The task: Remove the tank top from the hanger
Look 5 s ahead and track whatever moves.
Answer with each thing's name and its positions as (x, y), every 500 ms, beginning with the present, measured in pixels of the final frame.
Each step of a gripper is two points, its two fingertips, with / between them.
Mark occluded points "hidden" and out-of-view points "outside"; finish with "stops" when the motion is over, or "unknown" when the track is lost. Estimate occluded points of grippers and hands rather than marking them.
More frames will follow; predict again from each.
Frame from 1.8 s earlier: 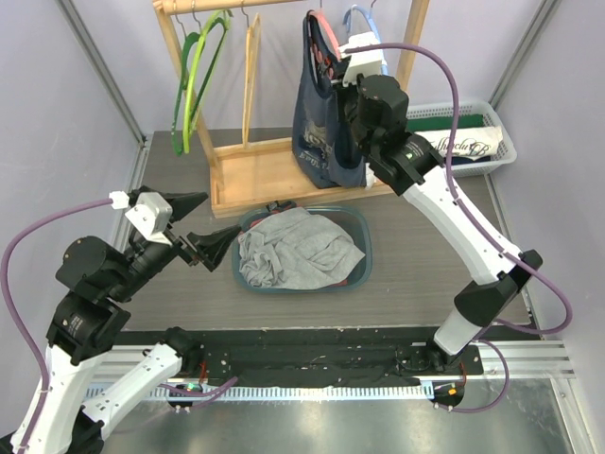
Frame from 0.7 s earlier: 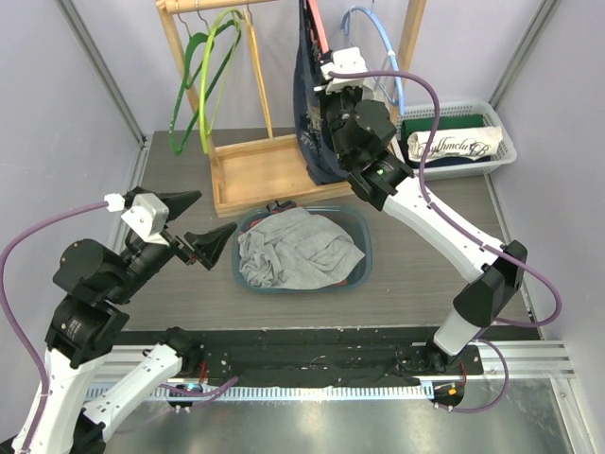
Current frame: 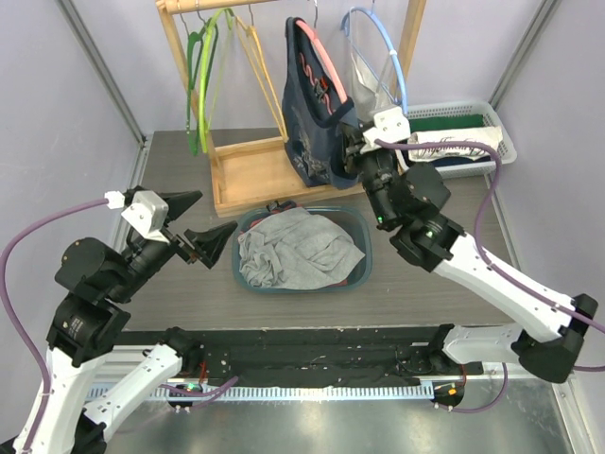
navy printed tank top: (318, 115) (338, 106) (351, 108) (349, 118) (329, 146) (314, 166) (320, 162) (334, 156) (341, 157) (338, 167) (316, 208)
pink hanger: (320, 66) (342, 49) (372, 26) (380, 14) (349, 42) (322, 69) (328, 65) (339, 58) (341, 68) (332, 96) (302, 154)
dark green hanger: (199, 83) (201, 83) (204, 84) (208, 84) (211, 83) (212, 83) (210, 84) (208, 85) (205, 85) (202, 84) (199, 83)
robot's left gripper: (204, 191)/(238, 219) (211, 188)/(243, 214) (215, 187)/(247, 213) (215, 186)/(247, 212) (213, 186)/(245, 214) (196, 171)/(231, 211) (208, 172)/(240, 209) (209, 174)/(241, 211) (209, 175)/(241, 211) (206, 171)/(238, 209) (169, 153)/(209, 213)
robot's right gripper: (344, 118)/(349, 116) (379, 107)/(385, 104) (434, 97)/(440, 93) (462, 93)/(466, 87) (427, 100)/(432, 94) (385, 154)/(390, 149) (420, 84)/(427, 78) (431, 102)/(436, 96) (421, 140)/(426, 134) (437, 149)/(441, 143) (387, 190)/(390, 183)

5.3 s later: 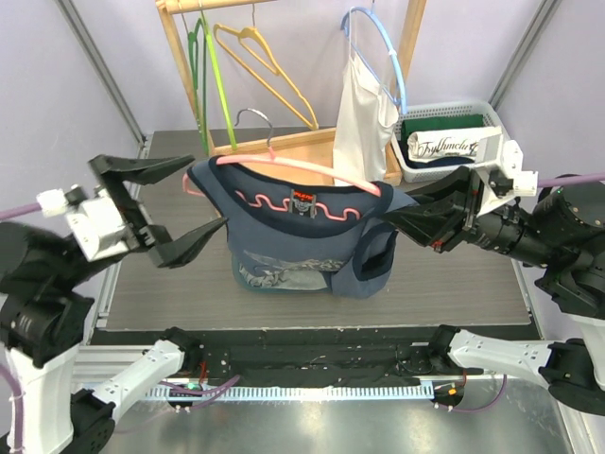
navy printed tank top: (307, 229) (301, 229) (294, 230) (292, 222) (292, 216) (290, 217) (290, 217) (293, 209) (290, 214) (290, 220) (290, 222)
pink hanger: (291, 182) (285, 186) (279, 190) (277, 179) (276, 170) (272, 172) (270, 172) (274, 163) (276, 169) (276, 175) (276, 177)
robot's left gripper: (198, 155)/(231, 211) (244, 173)/(256, 205) (243, 185)/(246, 194) (248, 141)/(250, 144) (241, 139)/(244, 142) (235, 143)/(238, 146) (234, 143)/(237, 147) (227, 138)/(229, 141) (231, 143)/(234, 146) (234, 145)/(236, 148) (235, 148)/(237, 151)
robot's right gripper: (370, 205)/(372, 199) (355, 215)/(356, 209) (347, 204)/(350, 196) (345, 160)/(381, 137) (363, 169)/(399, 155) (324, 172)/(348, 165) (316, 173)/(334, 168) (336, 160)/(337, 159) (320, 177)/(343, 170) (327, 185)/(349, 179) (317, 198)/(338, 192)

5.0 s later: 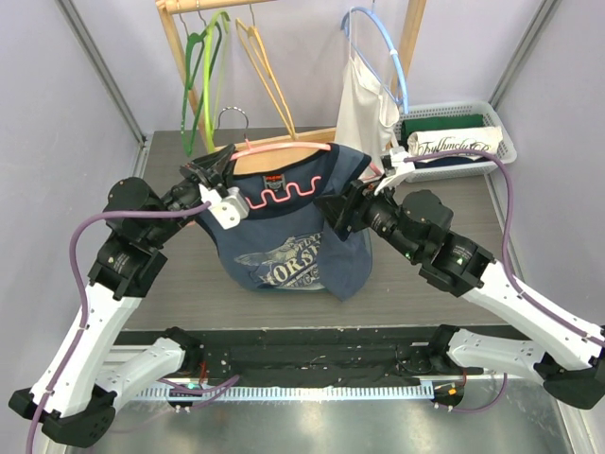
navy printed tank top: (290, 222) (291, 222) (300, 224) (305, 227) (305, 229) (298, 227) (290, 227) (283, 238) (285, 246) stops
pink hanger: (276, 177) (274, 175) (275, 184) (277, 186) (275, 170) (279, 147) (288, 133) (288, 151) (291, 175) (296, 170) (289, 176)
robot's left gripper: (235, 148)/(237, 151) (233, 147)/(235, 150) (234, 158)/(235, 161) (223, 158)/(225, 161) (231, 145)/(232, 148) (230, 131)/(232, 134) (239, 104)/(241, 107) (251, 124)/(253, 128) (259, 149)/(260, 153) (254, 139)/(256, 142) (256, 149)/(257, 152)
robot's right gripper: (316, 199)/(339, 193) (327, 201)/(327, 201) (385, 160)/(385, 160) (392, 169)/(392, 169) (398, 187)/(398, 187) (375, 191)/(375, 191) (337, 201)/(337, 201) (322, 252)/(322, 252) (322, 254)/(337, 246) (338, 256)/(352, 233) (343, 294)/(362, 276)

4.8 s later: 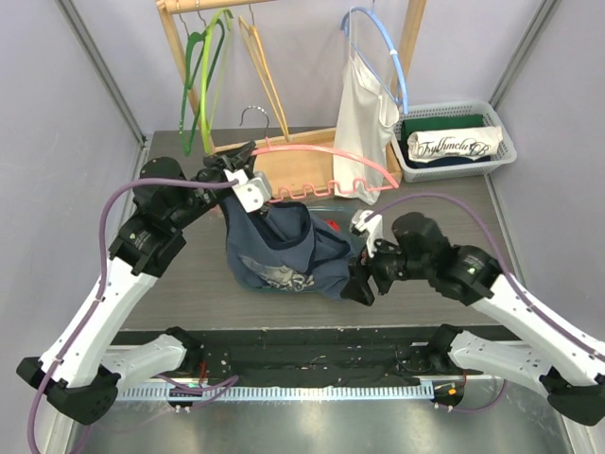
pink hanger: (291, 174) (284, 180) (281, 196) (279, 200) (279, 202) (288, 200) (300, 197) (301, 196) (303, 196) (315, 203) (315, 203)
robot's left gripper: (255, 145)/(257, 149) (253, 147)/(254, 150) (264, 162)/(265, 165) (261, 167)/(262, 169) (259, 165)/(260, 167) (250, 144)/(265, 179) (203, 153)/(243, 184) (228, 184)/(247, 193) (244, 189)/(246, 190) (224, 174)/(225, 174) (234, 191)/(262, 205)
robot's right gripper: (342, 292)/(354, 272) (345, 280)/(363, 252) (340, 211)/(362, 166) (325, 212)/(341, 174) (329, 233)/(333, 219) (337, 222)/(339, 219) (344, 219)/(345, 216) (345, 218)/(347, 215) (349, 219)/(350, 215) (359, 228)/(360, 225) (360, 228)/(361, 225)

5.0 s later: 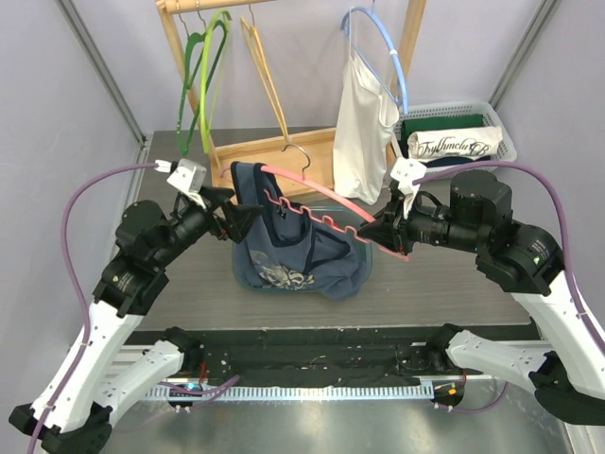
navy printed tank top: (294, 246) (294, 246) (296, 246) (299, 246) (299, 246) (297, 244) (291, 235) (296, 238) (301, 242) (310, 251) (309, 254)
pink hanger: (315, 203) (315, 203) (322, 209) (326, 212) (324, 209) (324, 209) (332, 221) (354, 181) (377, 138) (409, 126) (376, 120)
robot's left gripper: (234, 191)/(262, 205) (252, 198)/(256, 200) (233, 158)/(235, 159) (244, 197)/(271, 215) (261, 200)/(271, 208) (256, 188)/(256, 188) (235, 155)/(235, 155) (262, 168)/(262, 168) (300, 170)/(300, 170) (293, 230)/(293, 230) (288, 250)/(290, 254)
robot's right gripper: (360, 228)/(361, 225) (360, 228)/(361, 225) (366, 236)/(368, 232) (373, 235)/(375, 232) (370, 235)/(372, 232) (370, 236)/(372, 232) (381, 250)/(383, 247) (441, 253)/(443, 248) (414, 190)/(417, 188) (438, 184)/(442, 182) (388, 165)/(391, 163)

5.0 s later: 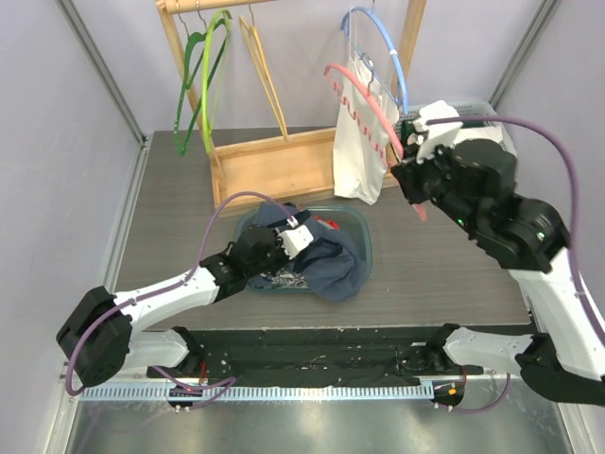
pink hanger: (377, 123) (365, 95) (331, 50) (316, 49) (305, 49) (297, 51) (293, 57) (296, 62) (296, 61) (291, 59) (288, 59)
lime green hanger: (213, 76) (213, 76) (213, 76) (213, 76) (213, 76) (212, 76) (213, 78) (222, 77) (227, 74) (233, 70) (235, 69)
dark green hanger: (197, 83) (197, 83) (197, 83) (197, 83) (197, 83) (196, 84) (196, 84) (202, 83) (205, 81) (208, 78) (209, 77)
robot's left gripper: (287, 249)/(290, 254) (280, 240)/(298, 268) (271, 221)/(286, 256) (265, 216)/(275, 256) (253, 204)/(267, 243) (251, 194)/(270, 231) (248, 187)/(271, 222) (241, 185)/(269, 215) (238, 191)/(267, 216) stops
robot's right gripper: (395, 167)/(399, 165) (374, 127)/(378, 126) (349, 88)/(352, 87) (329, 82)/(332, 81) (318, 82)/(321, 81) (299, 87)/(302, 86) (321, 74)/(349, 65) (395, 47)/(432, 41) (405, 58)/(439, 52) (395, 69)/(423, 65) (392, 64)/(408, 62)

